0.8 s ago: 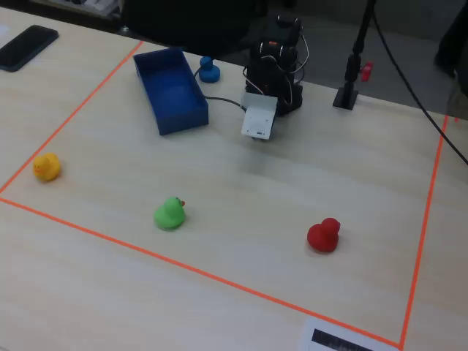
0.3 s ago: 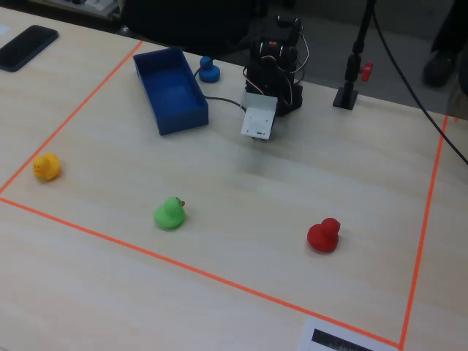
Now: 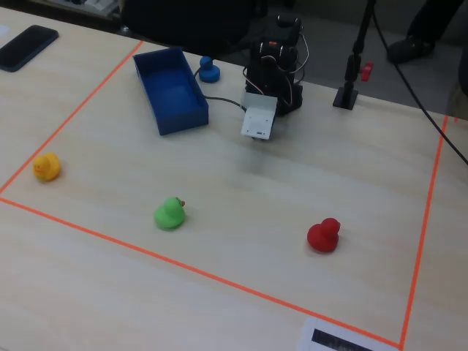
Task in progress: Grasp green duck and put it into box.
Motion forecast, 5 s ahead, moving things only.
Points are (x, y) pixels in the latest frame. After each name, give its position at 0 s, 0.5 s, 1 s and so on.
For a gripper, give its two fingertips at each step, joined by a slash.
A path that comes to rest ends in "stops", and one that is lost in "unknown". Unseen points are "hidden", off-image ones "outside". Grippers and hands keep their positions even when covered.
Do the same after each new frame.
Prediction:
green rubber duck: (170, 214) (170, 214) (170, 214) (170, 214) (170, 214) (170, 214) (171, 215) (172, 216) (174, 217) (166, 214) (154, 190)
black robot gripper: (254, 139)/(257, 140) (253, 139)/(257, 140) (252, 139)/(255, 140) (244, 140)/(249, 140) (237, 140)/(243, 141) (192, 157)/(210, 164) (175, 175)/(198, 185) (168, 192)/(194, 204) (161, 210)/(190, 224) (156, 211)/(180, 224) (149, 187)/(164, 199)

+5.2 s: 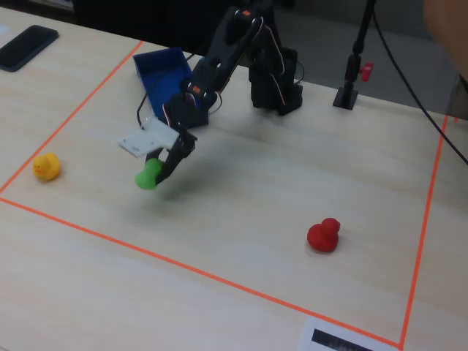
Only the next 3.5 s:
green rubber duck: (148, 175) (147, 94) (156, 60) (170, 78) (182, 96) (178, 97) (175, 98) (171, 99)
black robot gripper: (146, 172)/(156, 184) (147, 90)/(152, 104) (155, 55)/(158, 69) (164, 71)/(169, 85) (164, 78)/(167, 95) (194, 99)/(198, 110) (224, 119)/(228, 125) (254, 140)/(258, 140)

